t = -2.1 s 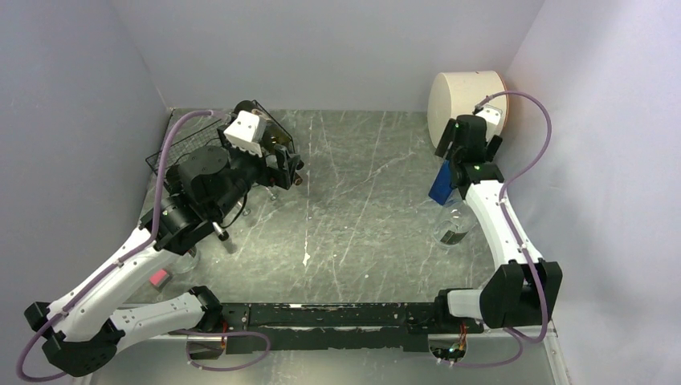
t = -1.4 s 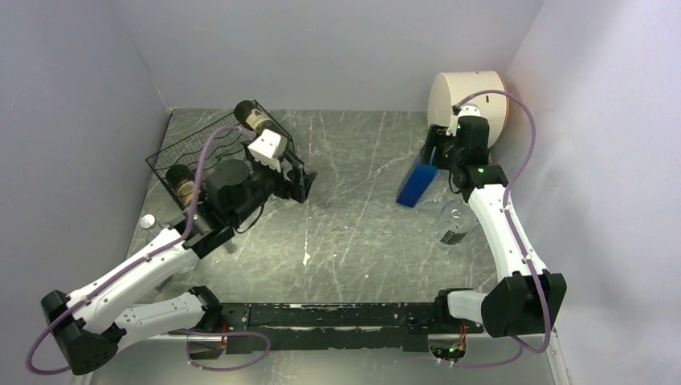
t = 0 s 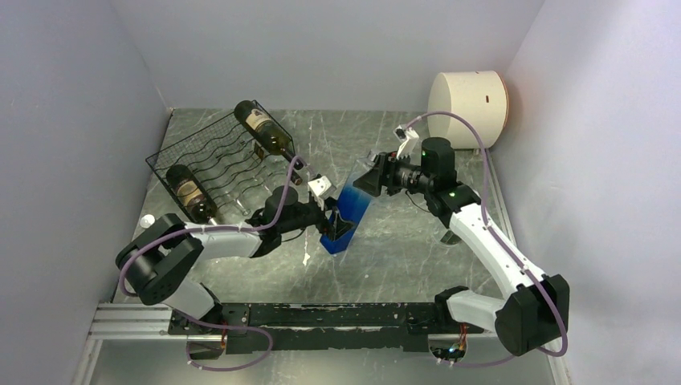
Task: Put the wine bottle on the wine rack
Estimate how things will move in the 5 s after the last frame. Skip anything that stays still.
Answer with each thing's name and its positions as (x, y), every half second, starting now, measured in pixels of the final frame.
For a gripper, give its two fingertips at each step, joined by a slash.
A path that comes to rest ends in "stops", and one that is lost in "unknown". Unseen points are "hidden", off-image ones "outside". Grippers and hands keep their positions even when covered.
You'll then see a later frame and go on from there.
blue square bottle: (349, 208) (349, 208) (347, 201) (349, 175) (352, 154) (350, 162) (350, 163) (348, 164) (348, 166) (347, 163) (351, 155)
robot's left gripper: (342, 205)/(355, 225) (349, 213)/(358, 227) (342, 201)/(352, 220) (338, 163)/(346, 185) (349, 134)/(347, 152) (352, 147)/(344, 163) (352, 149)/(344, 164) (350, 150)/(342, 166) (347, 149)/(340, 168) (345, 146)/(338, 167) (340, 127)/(338, 160)
robot's right gripper: (354, 182)/(368, 178) (354, 184)/(368, 180) (360, 176)/(379, 168) (379, 150)/(402, 137) (380, 168)/(405, 151) (375, 178)/(398, 162) (366, 196)/(387, 180) (364, 197)/(381, 185) (363, 195)/(379, 183) (361, 190)/(377, 180) (362, 180)/(380, 172)

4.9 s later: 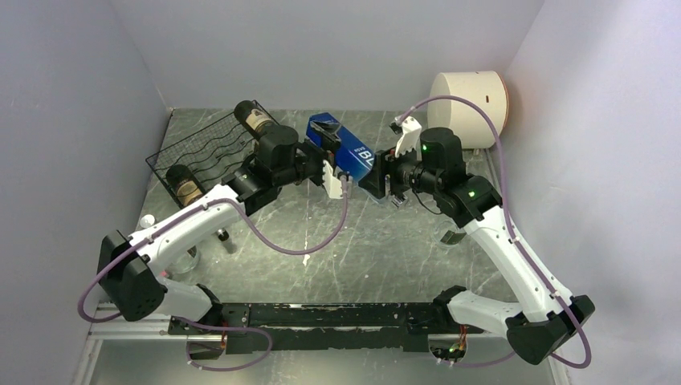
blue square bottle: (350, 155) (351, 153) (313, 151) (266, 156) (247, 153) stops
robot's left gripper: (341, 127)/(338, 160) (298, 106)/(324, 138) (239, 96)/(281, 104) (196, 108)/(241, 113) (201, 119)/(245, 125) (203, 119)/(247, 126) (203, 120)/(246, 127) (206, 122)/(249, 130) (218, 125)/(259, 137) (274, 131)/(306, 149) (287, 143)/(316, 162)
robot's right gripper: (362, 181)/(379, 173) (365, 179)/(383, 172) (329, 176)/(345, 168) (268, 187)/(285, 178) (253, 171)/(271, 163) (250, 173)/(267, 165) (243, 167)/(267, 156) (248, 139)/(277, 129) (346, 144)/(380, 139) (419, 132)/(455, 139) (457, 161)/(490, 175)

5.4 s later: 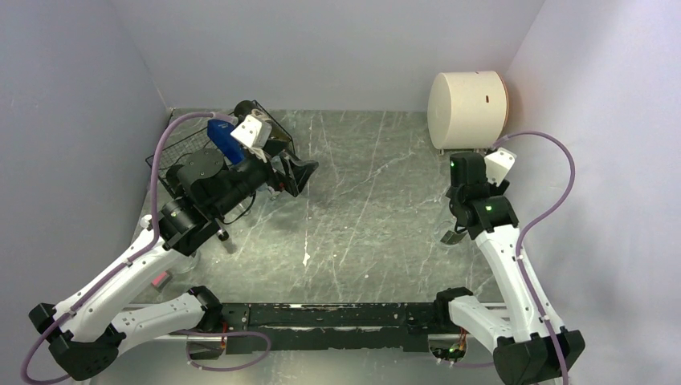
clear bottle with silver cap: (456, 221) (450, 218) (411, 200) (383, 189) (372, 187) (371, 188) (367, 194) (362, 200) (359, 200) stops
robot's left gripper: (288, 143)/(317, 162) (288, 143)/(317, 162) (287, 143)/(316, 162) (285, 143)/(315, 161) (285, 143)/(315, 161) (291, 144)/(321, 161) (320, 165)/(346, 177) (325, 170)/(351, 179) (322, 166)/(348, 176) (317, 163)/(344, 174) (316, 164)/(343, 176)
robot's right gripper: (465, 190)/(484, 201) (459, 188)/(471, 194) (426, 169)/(438, 172) (372, 157)/(383, 156) (364, 159)/(380, 157) (370, 160)/(381, 159) (378, 180)/(388, 180) (369, 227)/(378, 227) (367, 235)/(376, 234) (360, 230)/(374, 227) (358, 228)/(370, 226)

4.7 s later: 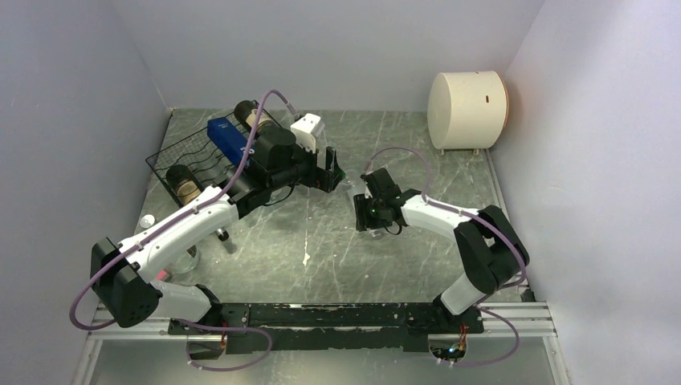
clear bottle with silver cap: (356, 198) (356, 194) (363, 195) (365, 187) (333, 158) (258, 145) (209, 152) stops
robot's left gripper: (317, 163)/(344, 174) (315, 164)/(342, 176) (311, 161)/(338, 173) (294, 151)/(324, 163) (257, 133)/(291, 144) (197, 121)/(237, 128) (163, 124)/(204, 126) (168, 126)/(210, 128) (170, 125)/(212, 126) (157, 118)/(200, 119) (143, 116)/(185, 118)
robot's right gripper: (357, 228)/(371, 225) (359, 226)/(369, 224) (365, 227)/(374, 226) (367, 219)/(376, 217) (341, 197)/(350, 194) (262, 182)/(271, 178) (222, 186)/(231, 181) (219, 186)/(231, 180) (208, 174)/(227, 166) (185, 170)/(207, 155) (152, 240)/(165, 214)

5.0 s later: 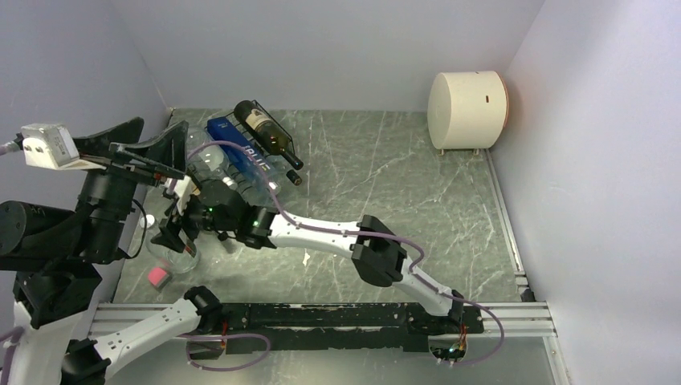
clear bottle with black and red label: (176, 249) (181, 250) (208, 256) (235, 263) (268, 256) (301, 232) (319, 227) (323, 240) stops
robot's left gripper: (143, 116)/(186, 118) (132, 121)/(173, 123) (128, 126)/(168, 127) (159, 134)/(201, 134) (210, 140)/(250, 143) (253, 172)/(288, 175) (293, 202)/(320, 212) (307, 220)/(329, 234) (310, 228)/(329, 241) stops
robot's right gripper: (152, 239)/(165, 213) (147, 239)/(158, 215) (156, 238)/(160, 226) (206, 252)/(210, 240) (252, 247)/(257, 236) (303, 200)/(311, 196) (338, 195)/(345, 197) (353, 210)/(357, 217) (352, 221)/(357, 233) (358, 214)/(374, 227) (364, 208)/(385, 196)

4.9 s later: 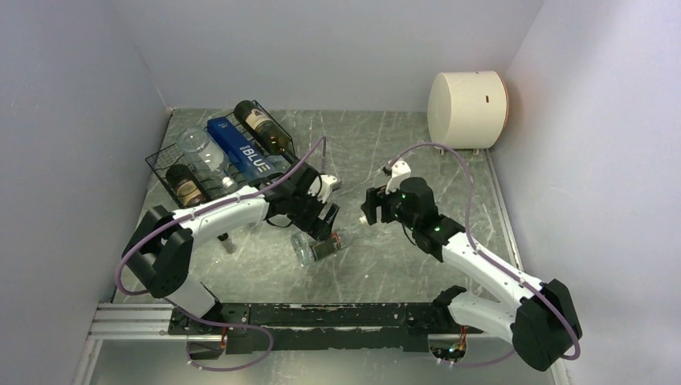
clear bottle with black and red label: (322, 242) (322, 243) (316, 242) (312, 241) (308, 236) (306, 236) (304, 243) (303, 242) (307, 237) (276, 236) (206, 207)
robot's left gripper: (310, 225)/(328, 239) (311, 225)/(329, 239) (308, 222)/(326, 235) (307, 220)/(325, 232) (304, 216)/(322, 226) (287, 194)/(311, 201) (270, 172)/(298, 178) (266, 171)/(295, 176) (257, 159)/(288, 164) (219, 118)/(257, 123) (172, 109)/(214, 108)
robot's right gripper: (363, 205)/(385, 197) (366, 230)/(378, 212) (355, 228)/(360, 211) (352, 228)/(357, 208) (345, 227)/(345, 215) (340, 245)/(340, 231) (335, 255)/(335, 242) (337, 253)/(337, 244) (341, 250)/(344, 241) (306, 257)/(309, 247) (228, 237)/(234, 228)

